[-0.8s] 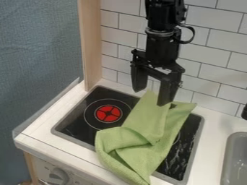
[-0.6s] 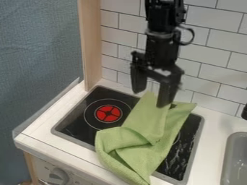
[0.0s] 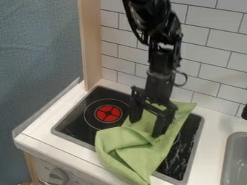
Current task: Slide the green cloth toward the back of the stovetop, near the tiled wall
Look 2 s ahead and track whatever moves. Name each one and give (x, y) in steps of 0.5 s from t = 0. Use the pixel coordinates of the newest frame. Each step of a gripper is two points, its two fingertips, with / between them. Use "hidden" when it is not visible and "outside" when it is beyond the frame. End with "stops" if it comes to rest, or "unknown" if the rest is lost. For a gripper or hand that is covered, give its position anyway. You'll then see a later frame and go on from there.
green cloth: (142, 137) (144, 137) (150, 128) (155, 120) (155, 118)
black robot gripper: (134, 122)/(156, 137) (134, 129)/(156, 145) (141, 119)/(162, 134) (148, 110)/(168, 124) (148, 107)/(168, 121)

